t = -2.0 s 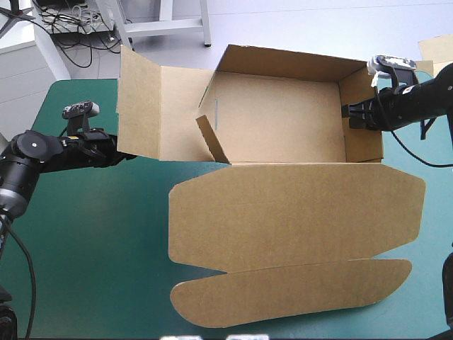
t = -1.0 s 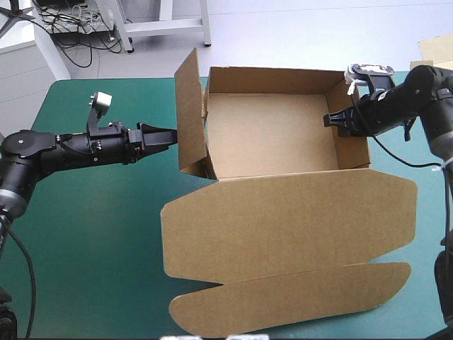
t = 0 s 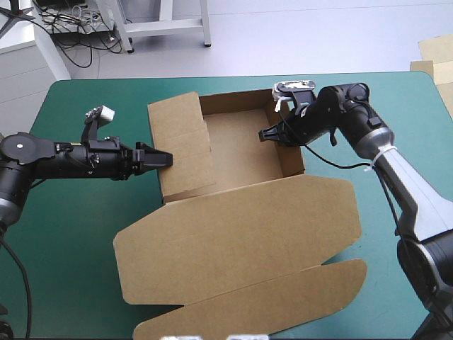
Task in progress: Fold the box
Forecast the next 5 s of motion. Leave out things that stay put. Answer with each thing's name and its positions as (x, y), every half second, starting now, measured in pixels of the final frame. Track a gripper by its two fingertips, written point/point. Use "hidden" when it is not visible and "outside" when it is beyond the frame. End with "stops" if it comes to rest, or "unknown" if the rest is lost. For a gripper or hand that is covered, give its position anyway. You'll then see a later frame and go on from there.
brown cardboard box: (239, 214) (218, 227) (210, 229) (208, 231) (210, 232) (215, 232) (225, 230) (221, 232) (217, 233) stops
left gripper: (172, 157)/(172, 163) (153, 174)/(153, 180) (152, 171)/(151, 176) (141, 176)/(138, 181) (143, 179)/(140, 183) (152, 179)/(149, 183) (160, 179)/(158, 184) (155, 181)/(151, 186) (149, 180)/(145, 184) (143, 180)/(139, 183) (144, 178)/(139, 179)
right gripper: (278, 143)/(283, 142) (255, 153)/(260, 151) (250, 157)/(255, 156) (250, 160)/(255, 158) (252, 162)/(256, 160) (255, 162)/(260, 161) (261, 161)/(266, 159) (258, 163)/(263, 161) stops

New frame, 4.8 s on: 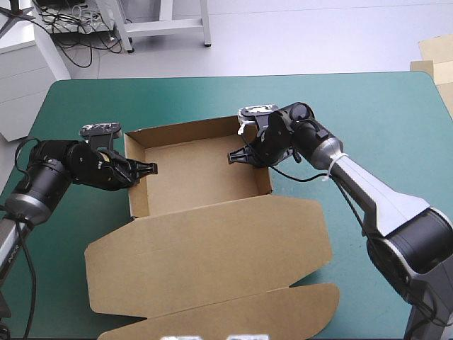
brown cardboard box: (211, 233) (220, 232) (229, 230) (238, 238) (239, 242) (238, 242) (233, 242) stops
left gripper: (139, 180)/(135, 182) (152, 173)/(148, 174) (165, 166)/(160, 166) (178, 170)/(173, 170) (183, 177)/(178, 177) (185, 177)/(179, 177) (196, 174)/(173, 171) (197, 147)/(168, 143) (160, 113)/(133, 109) (124, 138)/(99, 131) (103, 208)/(71, 197)
right gripper: (253, 165)/(258, 164) (267, 165)/(272, 164) (280, 164)/(285, 164) (293, 176)/(297, 176) (294, 184)/(299, 184) (294, 187)/(299, 186) (289, 170)/(307, 169) (301, 153)/(326, 151) (310, 153)/(337, 151) (298, 168)/(325, 167) (288, 180)/(311, 180)

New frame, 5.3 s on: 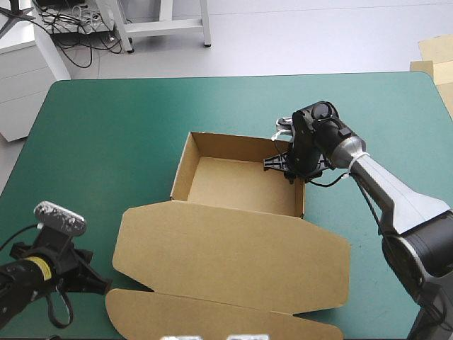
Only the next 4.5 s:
brown cardboard box: (231, 242) (251, 240) (286, 233) (375, 212) (397, 212) stops
left gripper: (91, 259)/(46, 246) (86, 278)/(29, 274) (82, 294)/(16, 296) (82, 294)/(16, 296) (83, 292)/(16, 295) (82, 289)/(15, 292) (80, 288)/(13, 291) stops
right gripper: (291, 183)/(307, 183) (309, 176)/(319, 176) (348, 169)/(353, 170) (450, 167)/(452, 169) outside outside outside (414, 230)/(451, 230) (381, 287)/(443, 284) (378, 292)/(444, 293)

